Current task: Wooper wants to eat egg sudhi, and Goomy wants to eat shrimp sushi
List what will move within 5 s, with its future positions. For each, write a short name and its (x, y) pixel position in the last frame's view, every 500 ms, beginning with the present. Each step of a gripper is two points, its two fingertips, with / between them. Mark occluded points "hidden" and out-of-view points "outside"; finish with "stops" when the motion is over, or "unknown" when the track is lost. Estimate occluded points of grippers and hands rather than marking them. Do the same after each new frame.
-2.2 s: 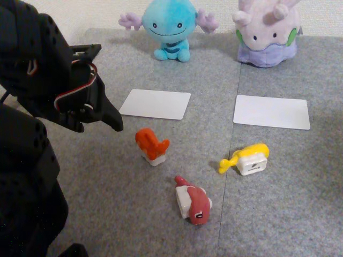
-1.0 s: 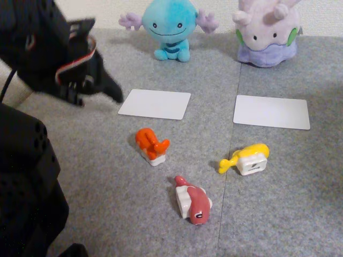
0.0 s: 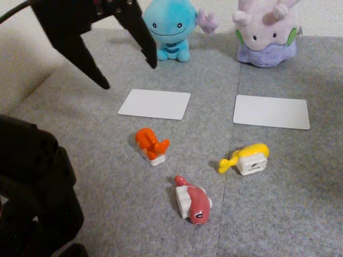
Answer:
orange shrimp sushi toy: (152, 146) (152, 146) (152, 146) (152, 146) (152, 146) (149, 145) (146, 145) (143, 144) (179, 110) (216, 75) (250, 64)
gripper: (110, 89)/(136, 78) (124, 124)/(150, 113) (139, 149)/(162, 138) (132, 164)/(154, 155) (133, 168)/(153, 160) (137, 162)/(140, 161) (137, 162)/(139, 161) (137, 153)/(139, 152) (144, 117)/(146, 116) (198, 54)/(200, 53) (252, 67)/(254, 66)

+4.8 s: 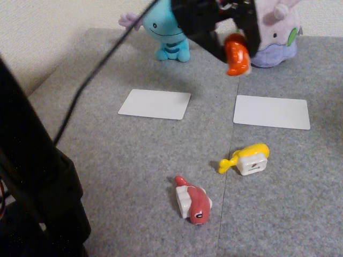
orange shrimp sushi toy: (237, 55) (269, 78) (277, 99) (277, 100) (288, 114) (292, 118) (292, 118) (293, 118) (296, 117) (314, 115) (318, 115)
gripper: (234, 62)/(236, 61) (263, 84)/(265, 84) (272, 102)/(274, 101) (273, 102)/(275, 102) (273, 103)/(285, 101) (271, 102)/(287, 100) (246, 67)/(264, 64) (304, 116)/(323, 113) (279, 110)/(279, 110) (293, 110)/(293, 110) (334, 113)/(334, 113)

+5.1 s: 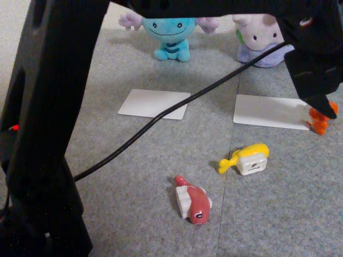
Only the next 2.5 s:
orange shrimp sushi toy: (318, 115) (314, 115) (296, 113) (275, 110) stops
gripper: (339, 113)/(339, 113) outside (305, 109)/(305, 109) (311, 71)/(328, 64) (245, 71)/(267, 66) (260, 142)/(283, 146)

